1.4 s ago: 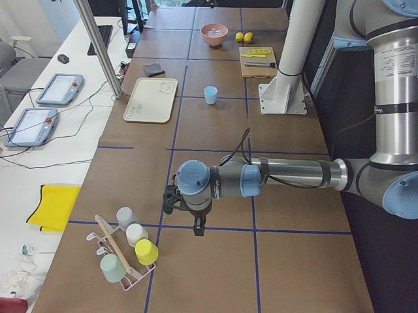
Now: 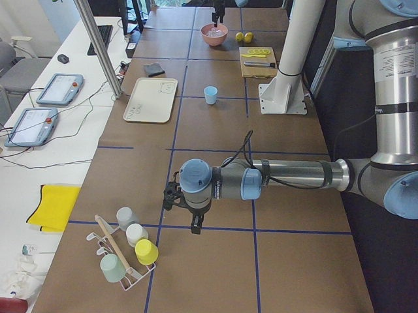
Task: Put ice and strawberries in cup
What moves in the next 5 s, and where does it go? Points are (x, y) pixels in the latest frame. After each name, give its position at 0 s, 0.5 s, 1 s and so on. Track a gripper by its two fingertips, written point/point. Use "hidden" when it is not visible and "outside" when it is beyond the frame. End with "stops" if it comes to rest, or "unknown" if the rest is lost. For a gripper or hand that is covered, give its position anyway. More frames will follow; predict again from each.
robot's right gripper: (217, 27)/(222, 23) (218, 30)/(223, 26) (215, 33)/(220, 29) (215, 33)/(220, 29) (216, 34)/(221, 29) (216, 34)/(221, 30) (217, 34)/(221, 31) (217, 34)/(221, 31) (219, 34)/(221, 33) (219, 32)/(221, 30) (211, 35)/(213, 34)

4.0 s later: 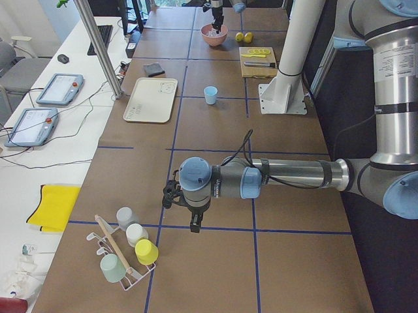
clear ice cube: (217, 32) (217, 29) (211, 39) (205, 58) (203, 70) hidden hidden hidden hidden hidden hidden
robot's left gripper: (198, 226)/(202, 203) (197, 226)/(202, 202) (195, 223)/(200, 200) (192, 222)/(199, 198) (192, 222)/(199, 198) (192, 221)/(199, 198) (192, 221)/(198, 198) (191, 209)/(197, 188) (189, 194)/(195, 174) stops
robot's right gripper: (219, 34)/(221, 33) (219, 32)/(221, 30) (211, 35)/(213, 35) (202, 61)/(205, 60) (202, 77)/(205, 76) (207, 86)/(210, 85) (207, 87)/(212, 84) (196, 63)/(203, 60) (192, 38)/(198, 34) (198, 32)/(204, 29) (201, 30)/(209, 28)

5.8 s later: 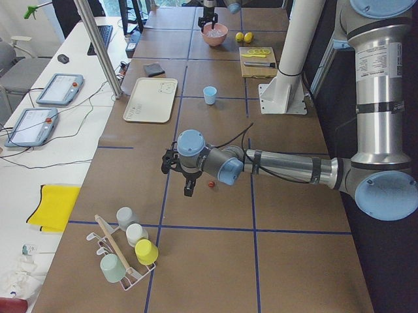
clear ice cube: (212, 33) (212, 33) (212, 33) (212, 33) (212, 33) (212, 33) (212, 37) (214, 44) (216, 51) (215, 63) (212, 78)
robot's right gripper: (203, 32)/(213, 29) (205, 34)/(214, 31) (207, 34)/(215, 31) (209, 35)/(216, 32) (210, 35)/(216, 33) (211, 35)/(215, 34) (211, 34)/(213, 33) (211, 30)/(213, 30) (216, 46)/(218, 45) (216, 72)/(217, 70) (209, 86)/(211, 85)

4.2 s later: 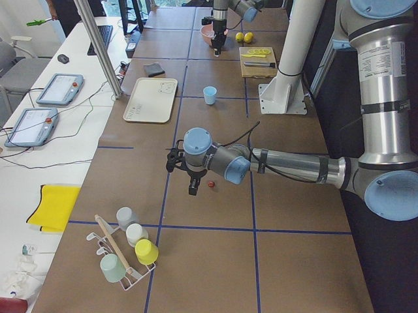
clear ice cube: (217, 53) (214, 68) (211, 83) hidden hidden hidden hidden hidden hidden hidden hidden
robot's right gripper: (216, 55)/(218, 54) (213, 78)/(215, 76) (209, 87)/(211, 86) (208, 88)/(213, 85) (204, 81)/(212, 77) (201, 58)/(208, 55) (202, 44)/(206, 39) (206, 34)/(205, 27) (212, 31)/(210, 24) (214, 32)/(212, 25) (215, 33)/(213, 26)

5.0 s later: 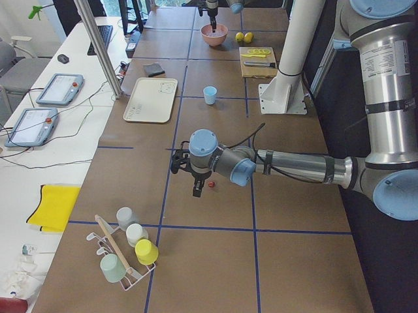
clear ice cube: (214, 31) (214, 31) (214, 31) (214, 31) (213, 31) (211, 27) (207, 37) (206, 51) (210, 71) (210, 81) (209, 86)
robot's right gripper: (215, 33)/(213, 26) (215, 33)/(213, 27) (215, 33)/(213, 28) (215, 32)/(214, 29) (215, 32)/(214, 30) (212, 28)/(211, 27) (204, 33)/(205, 32) (207, 53)/(208, 52) (209, 75)/(211, 74) (211, 83)/(212, 82) (209, 87)/(210, 86)

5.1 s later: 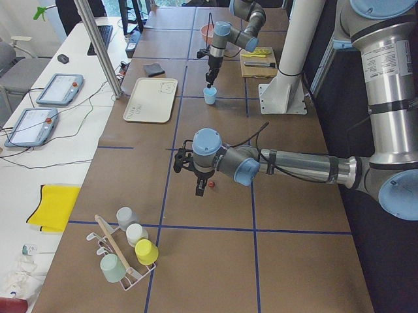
robot's left gripper: (201, 192)/(206, 172) (201, 192)/(206, 172) (201, 194)/(206, 174) (201, 196)/(205, 176) (209, 194)/(210, 176) (209, 193)/(211, 177) (209, 191)/(211, 176) (210, 193)/(212, 178) (211, 189)/(212, 183) (210, 167)/(210, 162) (208, 118)/(208, 113)
robot's right gripper: (208, 87)/(210, 86) (207, 88)/(211, 84) (202, 74)/(207, 70) (199, 42)/(202, 39) (200, 24)/(202, 20) (201, 18)/(202, 14) stops

